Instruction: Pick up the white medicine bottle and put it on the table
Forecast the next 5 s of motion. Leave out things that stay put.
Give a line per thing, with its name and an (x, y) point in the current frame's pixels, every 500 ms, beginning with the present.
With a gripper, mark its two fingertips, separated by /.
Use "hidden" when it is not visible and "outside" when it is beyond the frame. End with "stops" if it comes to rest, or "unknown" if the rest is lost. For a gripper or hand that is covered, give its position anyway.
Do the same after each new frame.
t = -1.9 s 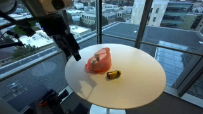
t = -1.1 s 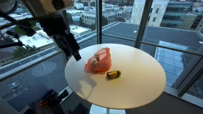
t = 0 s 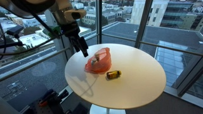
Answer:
gripper: (86, 57)/(79, 52) (89, 56)/(82, 51) (90, 55)/(83, 50) (92, 58)/(84, 54) (95, 60)/(87, 56) (96, 60)/(88, 56) (98, 60)/(90, 56) (98, 60)/(90, 56) (99, 61)/(91, 58) stops

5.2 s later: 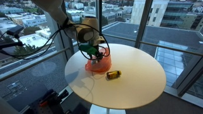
white medicine bottle: (94, 64) (95, 64) (95, 60) (95, 54) (98, 54) (101, 64) (101, 73) (101, 78) stops
gripper: (99, 62)/(92, 59) (97, 61)/(93, 60) (98, 58)/(94, 57) (98, 51)/(94, 50) (101, 50)/(97, 49) (105, 61)/(101, 58) (105, 71)/(100, 68) (104, 76)/(100, 73) (107, 72)/(99, 66) (99, 62)/(91, 57) (92, 55)/(84, 50)

